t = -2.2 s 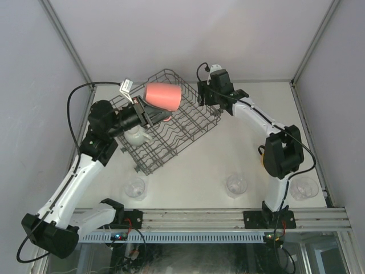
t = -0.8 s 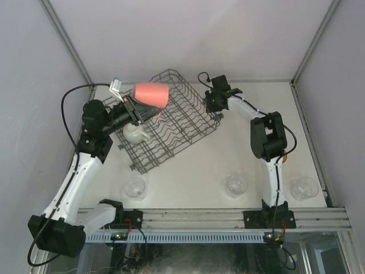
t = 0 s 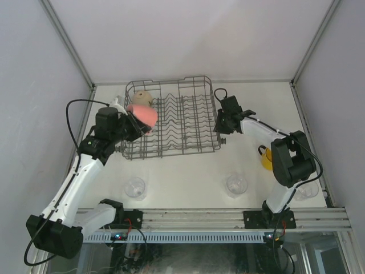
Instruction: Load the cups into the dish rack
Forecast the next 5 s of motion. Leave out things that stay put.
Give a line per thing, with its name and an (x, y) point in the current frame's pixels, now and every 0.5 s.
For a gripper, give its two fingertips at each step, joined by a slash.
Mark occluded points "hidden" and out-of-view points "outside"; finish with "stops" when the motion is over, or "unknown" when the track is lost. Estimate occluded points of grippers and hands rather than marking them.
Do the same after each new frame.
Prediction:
pink mug: (142, 116) (132, 122) (136, 132) (139, 134) (140, 136) stops
robot's left gripper: (148, 129)/(150, 128) (135, 137)/(137, 136) (141, 139)/(143, 137) (144, 142)/(146, 140) (145, 144)/(147, 143) (146, 147)/(148, 145) (144, 147)/(151, 141) (142, 148)/(153, 137) (147, 138)/(160, 127) (162, 129)/(176, 122) (167, 128)/(182, 123)
robot's right gripper: (216, 130)/(219, 131) (218, 127)/(231, 131) (228, 129)/(242, 135) (230, 130)/(243, 136) (230, 132)/(243, 138) (230, 134)/(243, 139) (228, 134)/(241, 140) (228, 133)/(242, 138) (237, 133)/(254, 142) (272, 136)/(279, 153) (277, 140)/(279, 156)

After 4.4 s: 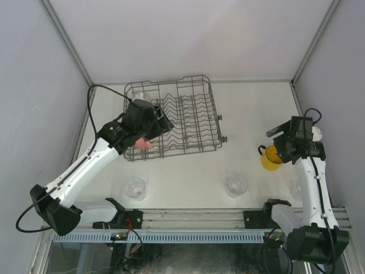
yellow mug: (271, 159) (272, 158) (273, 158) (275, 158) (269, 141) (250, 112) (222, 106) (210, 101) (206, 97) (200, 98) (187, 89)
robot's left gripper: (159, 132)/(173, 125) (168, 129)/(182, 125) (165, 126)/(179, 122) (166, 123)/(180, 118) (180, 123)/(192, 117) (200, 120)/(207, 111) (206, 118)/(211, 108) (211, 114)/(214, 108) (211, 110)/(212, 109) (202, 113)/(203, 112) (187, 104)/(188, 103)
robot's right gripper: (268, 136)/(277, 152) (278, 139)/(280, 156) (276, 142)/(277, 154) (274, 148)/(274, 148) (270, 133)/(270, 133) (253, 106)/(253, 106) (221, 99)/(221, 99) (212, 97)/(212, 98) (209, 95)/(209, 96) (216, 99)/(218, 103) (218, 109)/(226, 111)

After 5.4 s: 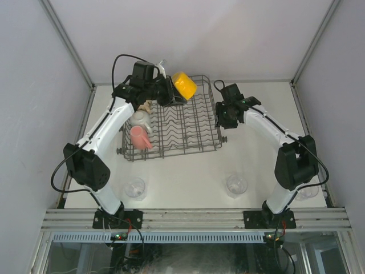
pink mug: (140, 138) (140, 138) (135, 132) hidden hidden (133, 130) stops
yellow mug: (184, 87) (181, 87) (181, 90) (187, 91) (193, 92) (194, 99) (196, 99) (197, 100) (198, 100) (203, 103) (202, 108)
beige mug: (141, 101) (141, 101) (147, 98) (148, 97) stops
robot's left gripper: (184, 102)/(186, 102) (182, 102)/(184, 101) (182, 104)/(184, 104) (194, 105)/(196, 105) (192, 104)/(194, 104) (193, 111)/(195, 110) (197, 113)/(199, 113) (197, 113)/(199, 113) (198, 113)/(200, 113) (203, 115)/(205, 115) (198, 119)/(201, 119)
robot's right gripper: (216, 127)/(223, 128) (217, 132)/(218, 132) (211, 143)/(211, 143) (206, 148)/(209, 148) (221, 138)/(231, 140) (237, 135)/(246, 138) (242, 135)/(250, 139) (245, 135)/(252, 138) (245, 136)/(252, 140) (245, 141)/(252, 144) (245, 141)/(252, 144)

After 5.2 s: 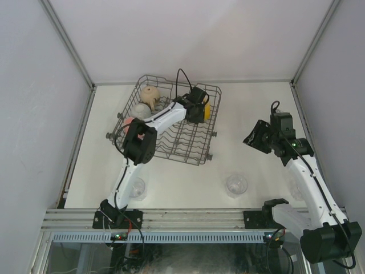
clear plastic cup: (236, 186) (236, 186) (236, 186) (236, 186) (235, 182) (228, 139) (217, 111) (215, 104) (210, 102) (209, 98) (207, 97)
robot's left gripper: (196, 122)/(202, 122) (191, 117)/(205, 117) (187, 105)/(202, 105) (179, 103)/(195, 102) (179, 117)/(194, 116) (188, 119)/(198, 112) (198, 110)/(203, 101) (202, 107)/(205, 97) (203, 105)/(205, 95) (203, 101)/(204, 91) (204, 100)/(205, 90)
robot's right gripper: (245, 141)/(252, 144) (244, 145)/(251, 148) (240, 168)/(248, 170) (242, 186)/(251, 189) (243, 187)/(243, 187) (236, 144)/(236, 144) (224, 117)/(224, 117) (221, 112)/(221, 112) (214, 110)/(214, 110) (213, 107)/(213, 107) (212, 107)/(213, 109)

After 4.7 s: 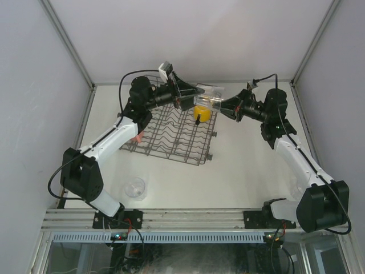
clear plastic cup: (209, 98) (206, 97) (191, 91) (176, 86) (173, 90) (174, 92) (175, 93) (177, 94) stops
robot's left gripper: (204, 100)/(204, 92) (200, 97)/(201, 88) (180, 74)/(188, 66) (167, 84)/(178, 78) (164, 89)/(176, 85) (166, 90)/(178, 87) (169, 93)/(181, 90) (169, 94)/(181, 91) (171, 94)/(185, 92) (160, 83)/(177, 80) (154, 79)/(172, 75)
robot's right gripper: (212, 107)/(212, 107) (214, 108)/(215, 113) (231, 122)/(235, 127) (242, 126)/(245, 131) (244, 128)/(248, 133) (246, 128)/(249, 133) (247, 128)/(250, 133) (248, 128)/(251, 133) (248, 129)/(251, 134) (250, 132)/(255, 137) (280, 151)/(286, 160)

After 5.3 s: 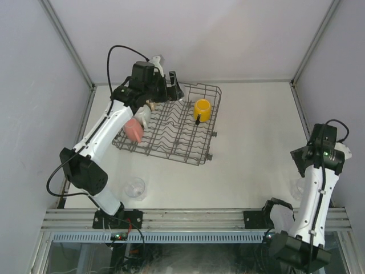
clear plastic cup: (304, 188) (304, 188) (304, 188) (291, 171) (263, 132) (230, 106) (221, 101) (216, 103) (209, 103) (192, 104) (172, 106)
robot's left gripper: (165, 96)/(182, 94) (166, 95)/(183, 93) (169, 95)/(185, 93) (171, 96)/(187, 94) (187, 112)/(197, 104) (204, 105)/(206, 91) (208, 103)/(207, 87) (213, 108)/(214, 95) (211, 108)/(212, 96) (180, 93)/(188, 83) (163, 106)/(176, 102)
robot's right gripper: (295, 160)/(300, 169) (301, 173)/(303, 181) (298, 179)/(300, 184) (292, 174)/(292, 174) (261, 123)/(261, 123) (233, 100)/(233, 100) (225, 97)/(225, 97) (219, 99)/(219, 99) (218, 98)/(219, 103) (235, 111)/(242, 118) (244, 118)/(252, 124)

